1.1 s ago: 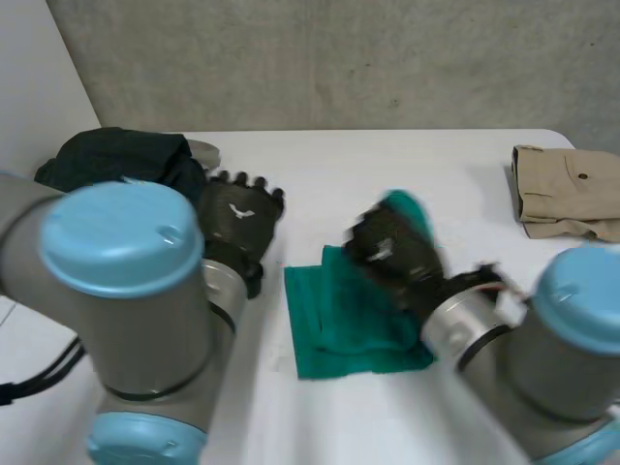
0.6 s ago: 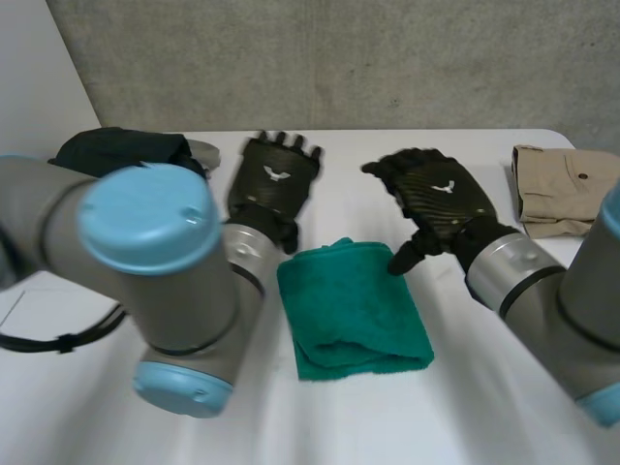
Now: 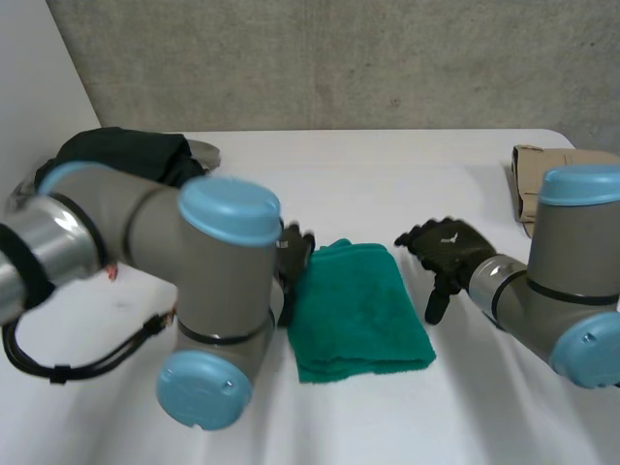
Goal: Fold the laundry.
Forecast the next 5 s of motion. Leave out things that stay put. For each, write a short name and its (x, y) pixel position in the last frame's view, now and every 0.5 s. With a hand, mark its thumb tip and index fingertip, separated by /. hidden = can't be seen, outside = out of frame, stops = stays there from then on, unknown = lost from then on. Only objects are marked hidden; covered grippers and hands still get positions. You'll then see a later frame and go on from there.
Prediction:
green towel: (356, 313) (349, 313) (370, 262) (502, 110) (572, 172) stops
black garment: (131, 189) (131, 189) (131, 189) (131, 189) (131, 189) (131, 189) (142, 174) (230, 201) (351, 258) (349, 254) (318, 205)
left robot hand: (286, 322)/(310, 235) (356, 268)/(432, 171) (361, 268)/(439, 163) (364, 220)/(444, 94) (361, 243)/(435, 131) (290, 120)/(295, 26) (204, 98)/(197, 32) (231, 172)/(237, 121) (325, 264)/(349, 208) (279, 250)/(297, 208) (368, 205)/(390, 173)
right robot hand: (431, 321)/(397, 242) (385, 389)/(337, 304) (401, 292)/(373, 228) (530, 106)/(522, 59) (607, 201)/(604, 145) outside outside (486, 262)/(448, 168) (500, 273)/(477, 183) (470, 306)/(449, 226) (525, 236)/(517, 144)

